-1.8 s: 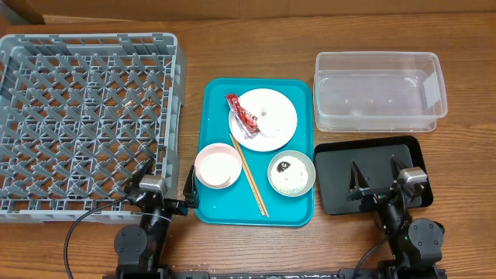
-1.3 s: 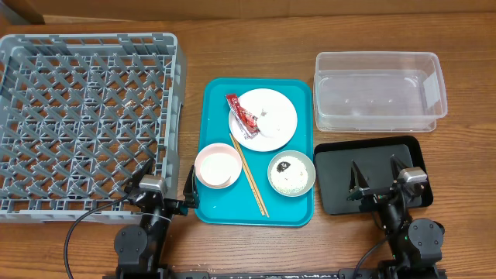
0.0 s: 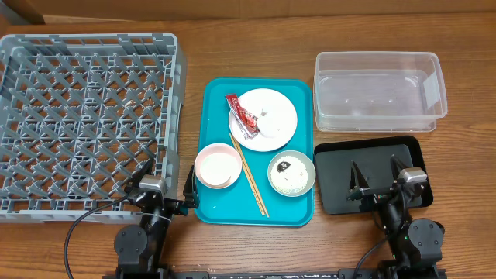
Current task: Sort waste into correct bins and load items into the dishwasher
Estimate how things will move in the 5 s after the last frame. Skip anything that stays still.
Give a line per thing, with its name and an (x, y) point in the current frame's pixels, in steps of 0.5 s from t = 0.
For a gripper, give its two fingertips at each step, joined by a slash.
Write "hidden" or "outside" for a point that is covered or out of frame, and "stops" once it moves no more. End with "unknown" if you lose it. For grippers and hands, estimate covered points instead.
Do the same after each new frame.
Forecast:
crumpled white napkin: (269, 122) (269, 122) (269, 122) hidden hidden hidden hidden hidden (350, 102) stops
robot's left gripper: (153, 161)/(193, 167) (152, 163)/(192, 167) (146, 161)/(187, 160) (147, 167)/(188, 162) (142, 171)/(184, 164) stops
robot's right gripper: (352, 162)/(390, 157) (352, 162)/(390, 158) (357, 154)/(396, 155) (332, 126)/(369, 124) (263, 116)/(297, 106) (256, 125)/(287, 121) (276, 126)/(280, 126) (334, 81)/(362, 88) (257, 98)/(291, 88) (235, 130)/(262, 114) (241, 131)/(260, 120)

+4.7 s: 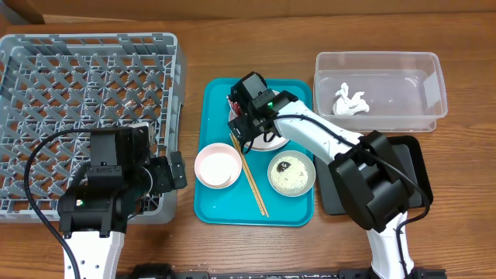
red wrapper: (243, 115) hidden hidden (355, 94) (358, 96) (343, 109) stops
robot's right gripper: (238, 131)/(261, 118) (243, 133)/(262, 123) (267, 126)/(268, 126) (350, 81)/(364, 87) (360, 72)/(391, 89) (362, 83)/(397, 98) (354, 108)/(354, 108) (339, 109)/(340, 109) (336, 91)/(348, 94) (343, 119)/(374, 125) (272, 175)/(296, 166)

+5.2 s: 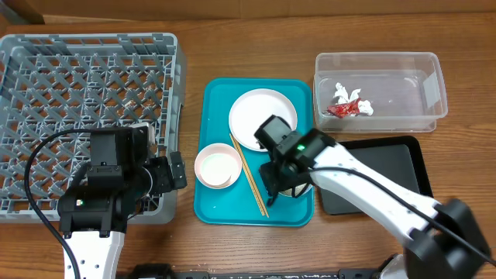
grey bowl: (291, 174) (291, 174) (294, 179) (307, 169) (343, 154) (351, 160) (370, 152) (374, 151) (377, 148) (376, 146) (357, 141)
white rice: (290, 176) (290, 176) (294, 182) (308, 173) (350, 161) (358, 180) (362, 184) (371, 181) stops
robot's right gripper: (268, 184)/(286, 178) (273, 188)/(278, 186) (273, 189)/(273, 189) (285, 157)/(285, 157) (334, 143)/(334, 143) (352, 147)/(352, 147) (383, 138)/(383, 138) (387, 137)/(387, 137) (388, 135)/(388, 135) (382, 138)/(382, 138) (361, 143)/(361, 143)

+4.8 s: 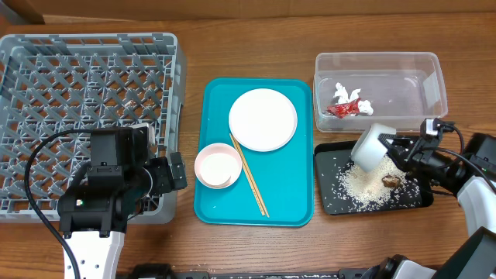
grey bowl: (373, 147) (334, 133) (293, 121) (269, 119) (270, 123) stops
white cup: (217, 167) (217, 167) (217, 167) (217, 167) (217, 167) (217, 167) (224, 171) (257, 119) (255, 112) (243, 119) (244, 120)
robot's left gripper: (143, 172)/(184, 165) (143, 173)/(184, 165) (143, 173)/(184, 165) (143, 173)/(184, 165) (143, 173)/(184, 165) (143, 173)/(184, 165) (143, 173)/(184, 165) (167, 145)/(204, 142) (233, 109)/(245, 128) (251, 103)/(257, 130) (250, 110)/(256, 129)
robot's right gripper: (378, 138)/(378, 138) (338, 139)/(338, 139) (264, 126)/(264, 126) (254, 137)/(261, 133) (235, 136)/(255, 130) (230, 170)/(238, 168) (237, 172)/(237, 171) (285, 109)/(285, 109) (262, 119)/(262, 119) (258, 125)/(258, 125) (259, 126)/(259, 126)

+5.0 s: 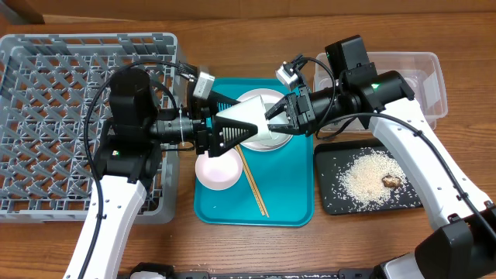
white cup: (244, 120) (244, 119) (247, 117) (155, 146) (107, 162) (99, 166) stops
pink bowl: (219, 166) (219, 166) (219, 166) (219, 166) (219, 166) (219, 166) (219, 166) (219, 166) (218, 155) (164, 88) (122, 90)
wooden chopstick: (250, 176) (250, 176) (250, 176) (250, 176) (250, 176) (250, 176) (250, 176) (250, 176) (265, 165) (268, 162) (268, 162)
robot's left gripper: (250, 110)/(256, 129) (249, 111)/(257, 130) (248, 110)/(256, 124) (165, 131)/(184, 126) (88, 177)/(110, 161) (89, 177)/(115, 158) (115, 145)/(145, 130) (235, 156)/(257, 166) (238, 172)/(238, 172) (175, 95)/(175, 95) (128, 89)/(128, 89)
robot's right gripper: (259, 126)/(259, 126) (259, 125)/(259, 125) (258, 123)/(259, 125) (331, 115)/(345, 124) (387, 121)/(406, 130) (387, 125)/(406, 134) (392, 130)/(413, 140) (393, 129)/(427, 146) stops

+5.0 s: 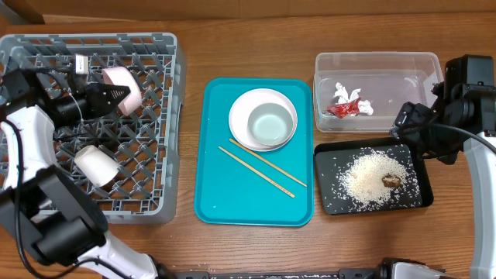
grey bowl: (270, 124) (270, 124) (270, 124) (270, 124) hidden hidden (155, 67) (141, 76) (127, 98) hidden (125, 102)
pink bowl: (122, 90) (100, 105) hidden (91, 115) (91, 115) (91, 115) (91, 115) (91, 115) (91, 115) hidden (91, 115)
robot's left gripper: (128, 89)/(128, 89) (95, 114)/(96, 108) (103, 104)/(124, 96) (237, 103)/(269, 122) (266, 135)/(275, 143) (261, 123)/(261, 123) (171, 62)/(171, 61) (135, 72)/(135, 72) (94, 93)/(93, 81) (133, 124)/(162, 101) (238, 172)/(270, 152)
robot's right gripper: (393, 131)/(426, 148) (393, 132)/(426, 149) (392, 136)/(427, 154) (396, 139)/(432, 159) (396, 139)/(434, 159) (396, 140)/(434, 161) (396, 140)/(434, 161) (396, 141)/(434, 162) stops

